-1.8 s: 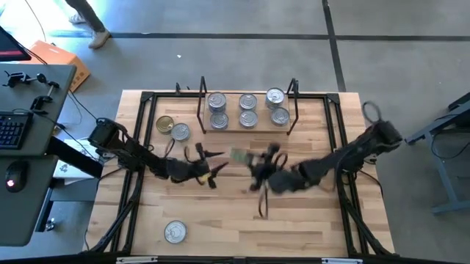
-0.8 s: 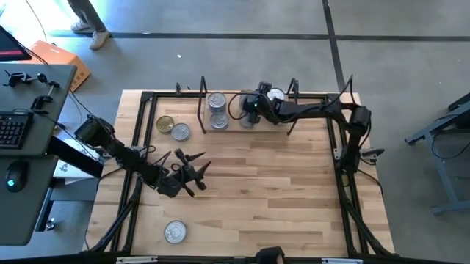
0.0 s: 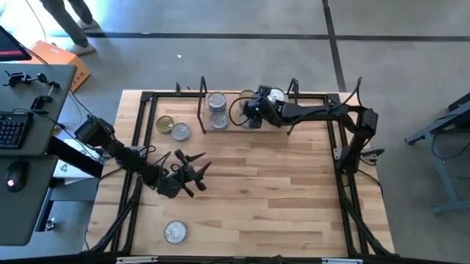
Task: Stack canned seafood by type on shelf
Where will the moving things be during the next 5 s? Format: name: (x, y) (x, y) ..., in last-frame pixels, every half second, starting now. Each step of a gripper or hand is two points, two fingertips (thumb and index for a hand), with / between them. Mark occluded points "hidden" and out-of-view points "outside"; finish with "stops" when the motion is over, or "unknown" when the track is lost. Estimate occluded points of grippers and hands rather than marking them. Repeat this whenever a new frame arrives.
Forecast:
green can with gold lid: (165, 125) (165, 125) (165, 125) (165, 125) (169, 128) (190, 146) (211, 164) (225, 175) (229, 176) (234, 176) (238, 179)
robot's left gripper: (206, 154)/(211, 162) (192, 149)/(197, 156) (189, 137)/(189, 137) (168, 127)/(168, 127) (164, 122)/(164, 122) (161, 148)/(161, 148) (189, 175)/(189, 175) (228, 185)/(228, 185) (225, 174)/(222, 180) (229, 181)/(229, 181) (238, 183)/(238, 183)
robot's right gripper: (250, 107)/(252, 96) (236, 151)/(237, 139) (242, 179)/(244, 166) (241, 174)/(244, 162) (241, 171)/(244, 159) (241, 176)/(244, 164) (244, 184)/(246, 172) (245, 184)/(248, 172) (243, 173)/(247, 162) (246, 182)/(247, 170) (247, 190)/(244, 180)

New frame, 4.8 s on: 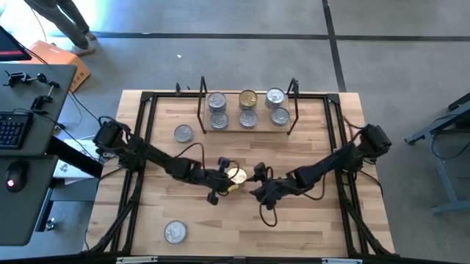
green can with gold lid: (236, 177) (241, 183) (246, 179) (247, 136) (248, 118) stops
silver can: (184, 133) (184, 133) (184, 133) (184, 133) (184, 133) (184, 133) (184, 133) (184, 133) (184, 133) (188, 133) (219, 178)
robot's left gripper: (235, 183)/(235, 183) (239, 184)/(239, 184) (221, 179)/(221, 179) (201, 180)/(201, 180) (198, 185)/(198, 185) (198, 185)/(198, 185) (188, 171)/(188, 171) (182, 140)/(182, 140) (179, 128)/(179, 128) (182, 139)/(182, 139) (224, 168)/(224, 168)
robot's right gripper: (250, 192)/(246, 181) (241, 186)/(241, 177) (248, 181)/(249, 176) (248, 125)/(248, 120) (250, 120)/(250, 114) (249, 126)/(248, 114) (230, 159)/(231, 147) (234, 189)/(236, 176) (246, 196)/(248, 182) (246, 198)/(249, 184) (246, 192)/(248, 179)

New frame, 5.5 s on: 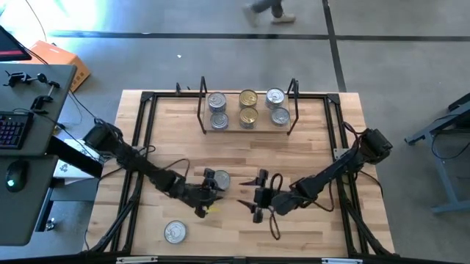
silver can: (221, 180) (222, 180) (224, 180) (231, 183) (232, 182) (234, 182) (236, 182) (240, 182) (248, 169) (261, 147) (273, 125)
robot's left gripper: (225, 191)/(223, 196) (225, 190)/(225, 193) (220, 191)/(219, 197) (230, 192)/(230, 192) (233, 191)/(233, 192) (233, 187)/(231, 192) (237, 190)/(237, 190) (239, 190)/(239, 190) (221, 173)/(221, 175) (221, 183)/(221, 184) (221, 182)/(221, 184)
robot's right gripper: (238, 198)/(240, 184) (241, 208)/(242, 192) (240, 205)/(242, 191) (242, 203)/(240, 191) (244, 193)/(241, 183) (244, 200)/(242, 189) (244, 199)/(242, 189) (240, 189)/(239, 180) (258, 165)/(258, 160) (272, 122)/(272, 117) (279, 117)/(280, 112)

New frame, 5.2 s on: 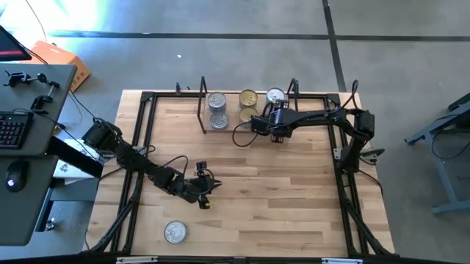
blue can with silver lid: (175, 232) (175, 232) (175, 232) (175, 232) (175, 232) hidden hidden (211, 193) (212, 190) (215, 186) (218, 186)
robot's left gripper: (222, 183)/(222, 184) (221, 183)/(222, 184) (223, 183)/(223, 184) (224, 184)/(224, 185) (218, 183)/(218, 184) (189, 213)/(189, 213) (201, 218)/(201, 218) (209, 208)/(209, 208) (208, 201)/(208, 201) (197, 176)/(197, 176) (199, 180)/(199, 180)
robot's right gripper: (279, 121)/(281, 112) (276, 125)/(279, 113) (281, 112)/(282, 110) (274, 116)/(275, 116) (259, 123)/(259, 123) (243, 173)/(243, 173) (236, 174)/(236, 174) (236, 172)/(236, 172) (218, 176)/(218, 176) (229, 197)/(229, 197) (230, 195)/(230, 195)

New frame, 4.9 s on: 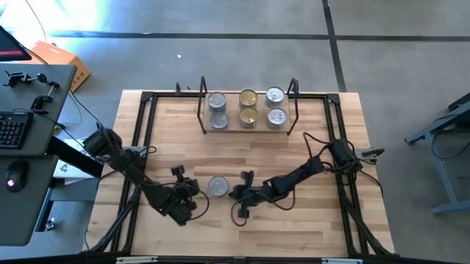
thin wooden stick: hidden hidden hidden hidden hidden hidden (329, 9) hidden (231, 13) (225, 16) (176, 16)
robot's left gripper: (196, 180)/(196, 180) (216, 188)/(217, 196) (219, 196)/(219, 198) (217, 197)/(217, 197) (215, 195)/(215, 195) (213, 190)/(213, 190) (217, 188)/(216, 194) (220, 176)/(219, 187) (217, 176)/(217, 184) (214, 177)/(214, 183) (207, 176)/(208, 182)
robot's right gripper: (230, 195)/(230, 195) (231, 195)/(231, 195) (236, 196)/(236, 195) (236, 200)/(232, 190) (228, 193)/(225, 184) (221, 191)/(219, 184) (222, 184)/(222, 178) (221, 184)/(221, 178) (221, 187)/(221, 179) (227, 186)/(227, 177) (228, 188)/(228, 178)

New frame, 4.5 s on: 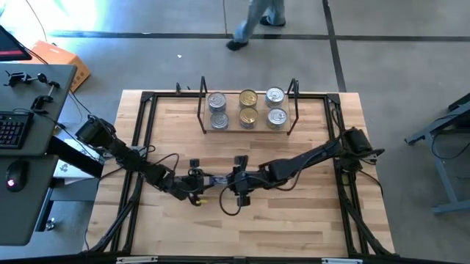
blue can with silver lid: (219, 180) (216, 179) (214, 179) (215, 178) (220, 160) (222, 132) (220, 124) (219, 119) stops
thin wooden stick: (225, 16) (176, 16) (143, 17) (141, 17) (136, 13) (126, 7) hidden hidden hidden (176, 4) (239, 5)
human hand: outside outside outside outside (140, 7)/(137, 9) outside outside outside outside (169, 7)/(166, 12) (201, 5)/(200, 11)
robot's right gripper: (227, 186)/(227, 177) (228, 188)/(228, 178) (219, 187)/(218, 172) (216, 182)/(216, 176) (225, 171)/(225, 165) (223, 131)/(223, 125) (222, 127)/(221, 122) (221, 131)/(220, 122) (212, 131)/(213, 121) (246, 158)/(246, 152) (287, 170)/(287, 166)

